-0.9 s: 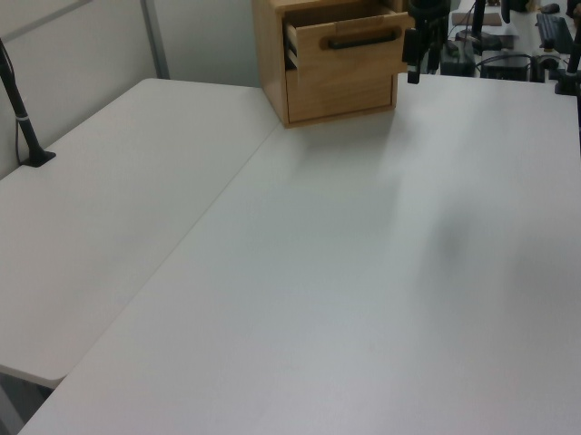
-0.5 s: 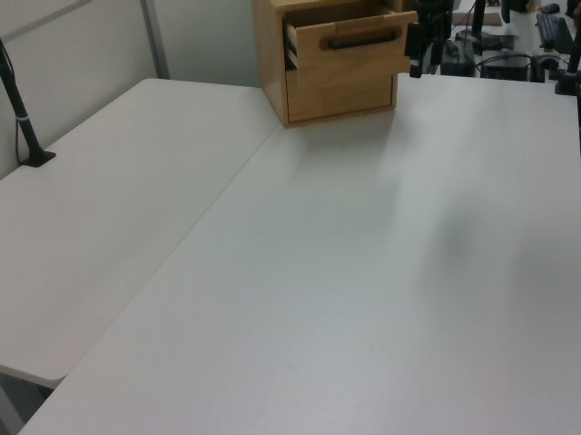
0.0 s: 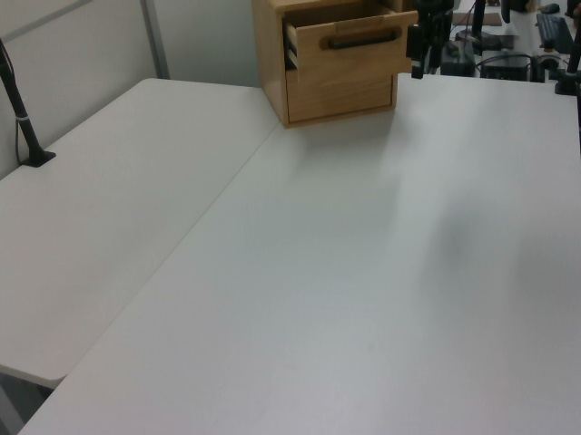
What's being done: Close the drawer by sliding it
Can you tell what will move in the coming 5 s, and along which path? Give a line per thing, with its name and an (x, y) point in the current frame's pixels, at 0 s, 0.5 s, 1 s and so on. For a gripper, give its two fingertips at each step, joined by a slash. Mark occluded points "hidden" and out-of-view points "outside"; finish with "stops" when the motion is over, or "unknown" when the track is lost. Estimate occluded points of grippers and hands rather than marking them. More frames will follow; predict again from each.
wooden drawer with black handle: (348, 43) (348, 43) (348, 43) (343, 38) (336, 32) (333, 29) stops
gripper: (434, 67)/(417, 78) (407, 75)/(405, 75) (386, 66)/(386, 66) (372, 46)/(372, 46) (370, 30)/(370, 30) (367, 25)/(366, 25) (364, 13)/(363, 13) (383, 70)/(373, 74) (428, 63)/(412, 75) (432, 61)/(415, 76) (433, 61)/(416, 76)

